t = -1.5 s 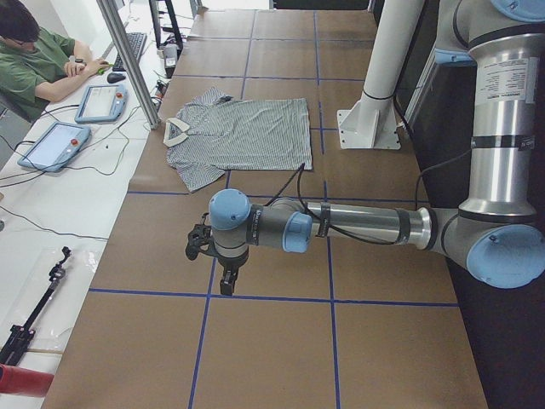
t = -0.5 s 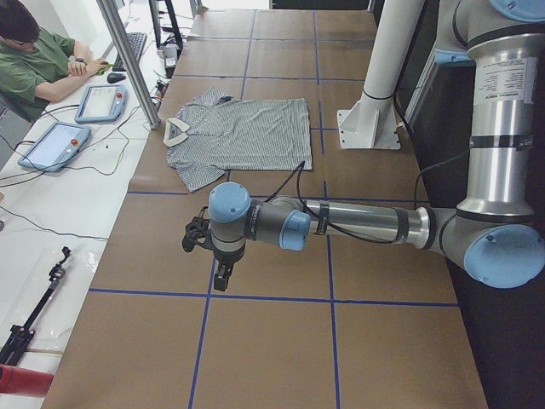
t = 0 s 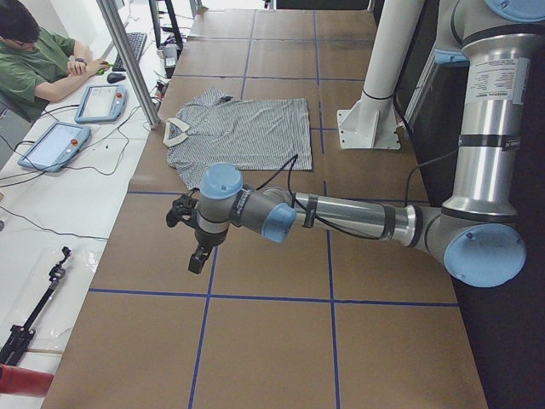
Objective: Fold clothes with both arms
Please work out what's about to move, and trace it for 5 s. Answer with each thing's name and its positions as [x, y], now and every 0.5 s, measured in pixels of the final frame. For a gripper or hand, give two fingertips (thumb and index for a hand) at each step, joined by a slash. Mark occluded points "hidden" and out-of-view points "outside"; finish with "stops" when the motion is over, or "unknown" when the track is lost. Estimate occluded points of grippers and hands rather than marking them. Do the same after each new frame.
robot's left gripper: [198, 271]/[214, 246] [159, 225]/[180, 205] [163, 207]/[183, 189] [167, 204]/[187, 186] stops
robot's right gripper: [267, 11]/[265, 4] [259, 11]/[256, 4] [246, 15]/[242, 9] [228, 41]/[226, 35] [218, 67]/[219, 60] [214, 85]/[215, 80] [213, 90]/[214, 85] [212, 91]/[214, 87] [212, 91]/[213, 88] [213, 90]/[213, 90] [212, 86]/[212, 86]

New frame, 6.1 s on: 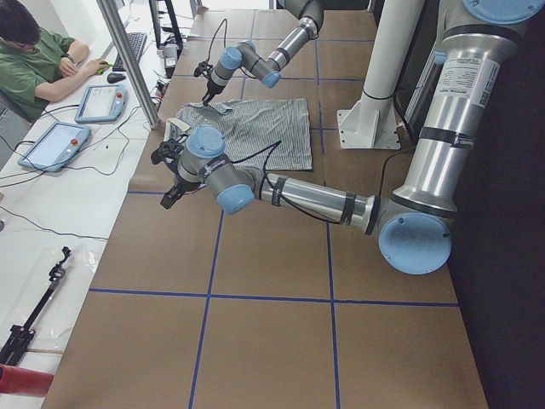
hand on the left: [75, 68]/[71, 76] [71, 62]/[73, 68] [68, 56]/[75, 61] [68, 56]/[74, 61] [68, 55]/[73, 61] stops
hand on the right: [102, 60]/[109, 64] [88, 58]/[94, 58] [76, 55]/[79, 53] stops
robot's left gripper: [168, 205]/[188, 187] [169, 204]/[188, 186] [170, 200]/[191, 183] [189, 183]/[205, 166] [195, 178]/[202, 161] [193, 187]/[196, 176] [187, 192]/[190, 182] [187, 193]/[190, 184] [188, 193]/[191, 185] [190, 193]/[192, 186] [191, 187]/[191, 187]
robot's right gripper: [206, 105]/[206, 105] [207, 109]/[208, 108] [200, 102]/[204, 92] [203, 76]/[205, 66] [211, 61]/[212, 52] stops

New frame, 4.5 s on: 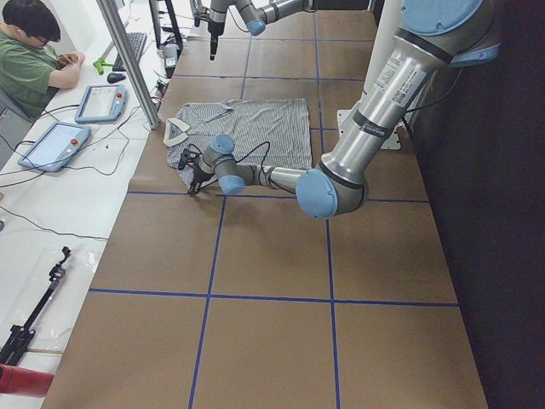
robot's left gripper: [190, 193]/[193, 186] [191, 186]/[191, 186] [190, 161]/[191, 161] [197, 142]/[197, 141] [200, 137]/[200, 134] [212, 134]/[216, 119] [238, 134]/[244, 118] [272, 149]/[278, 132] [292, 170]/[295, 154] [303, 171]/[303, 161] [307, 171]/[307, 164]
robot's right gripper: [213, 62]/[213, 52] [213, 62]/[213, 53] [213, 62]/[213, 53] [214, 64]/[214, 55] [214, 65]/[214, 56] [224, 72]/[226, 63] [260, 80]/[262, 73] [287, 87]/[290, 79] [293, 90]/[296, 82] stops

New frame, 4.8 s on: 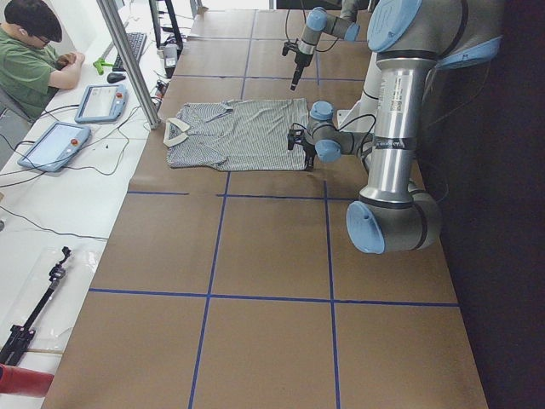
striped polo shirt: [240, 135] [240, 135] [240, 135] [240, 135] [240, 135] [240, 135] [239, 135] [239, 135] [239, 135] [242, 133] [255, 125]
robot's left gripper: [306, 171]/[306, 163] [308, 171]/[308, 164] [309, 172]/[309, 166] [309, 167]/[309, 167] [309, 166]/[309, 165] [309, 161]/[309, 161] [309, 157]/[309, 157] [309, 157]/[309, 157] [309, 157]/[309, 157] [309, 156]/[309, 156] [316, 141]/[316, 140]
robot's right gripper: [293, 91]/[296, 82] [293, 91]/[296, 82] [293, 90]/[296, 82] [293, 91]/[296, 82] [296, 95]/[299, 86] [302, 99]/[304, 93] [305, 102]/[306, 96] [305, 103]/[306, 98] [305, 102]/[306, 100] [304, 99]/[304, 99] [307, 80]/[307, 80]

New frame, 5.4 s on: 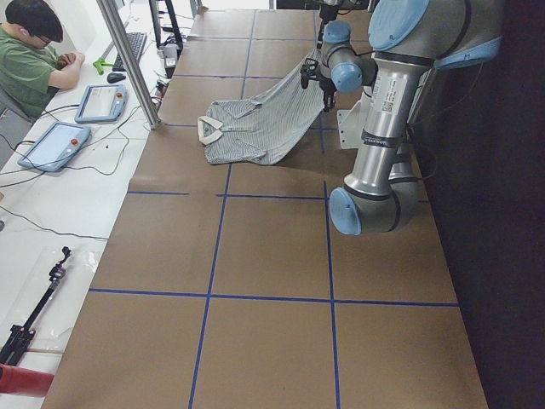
striped polo shirt: [265, 119] [258, 127] [254, 130] [251, 131] [247, 131] stops
hand on the right: [74, 55]/[77, 53] [74, 55]/[77, 53] [74, 55]/[77, 53] [74, 55]/[77, 53] [74, 55]/[77, 53] [74, 55]/[77, 53] [74, 55]/[77, 53] [70, 56]/[72, 53] [60, 58]/[61, 54] stops
robot's left gripper: [326, 113]/[326, 112] [307, 113]/[307, 113] [272, 122]/[272, 122] [249, 132]/[249, 132] [227, 152]/[227, 151] [220, 158]/[220, 158] [218, 160]/[222, 152] [227, 156]/[234, 141] [262, 161]/[265, 147] [273, 162]/[274, 155] [277, 163]/[278, 157]
robot's right gripper: [318, 50]/[318, 50] [310, 50]/[310, 50] [273, 58]/[274, 58] [244, 71]/[244, 71] [230, 85]/[230, 85] [227, 90]/[227, 90] [224, 93]/[226, 88] [226, 78]/[227, 69] [230, 72]/[230, 63] stops

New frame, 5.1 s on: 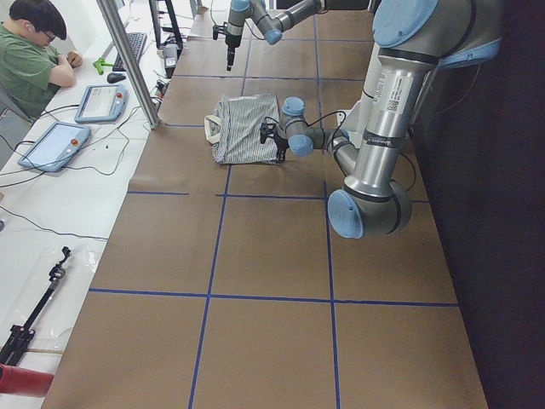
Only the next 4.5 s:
striped polo shirt: [245, 130] [244, 131] [241, 134] [233, 140] [226, 147] [221, 152] stops
robot's left gripper: [278, 163]/[278, 157] [278, 160]/[278, 159] [261, 167]/[261, 167] [220, 178]/[220, 177] [183, 182]/[183, 181] [171, 191]/[175, 184] [166, 188]/[178, 176] stops
robot's right gripper: [230, 72]/[230, 63] [230, 72]/[230, 63] [230, 72]/[230, 63] [230, 73]/[230, 63] [230, 73]/[230, 64] [230, 76]/[231, 67] [218, 98]/[223, 91] [214, 116]/[220, 112] [215, 121]/[221, 117] [217, 121]/[220, 120]

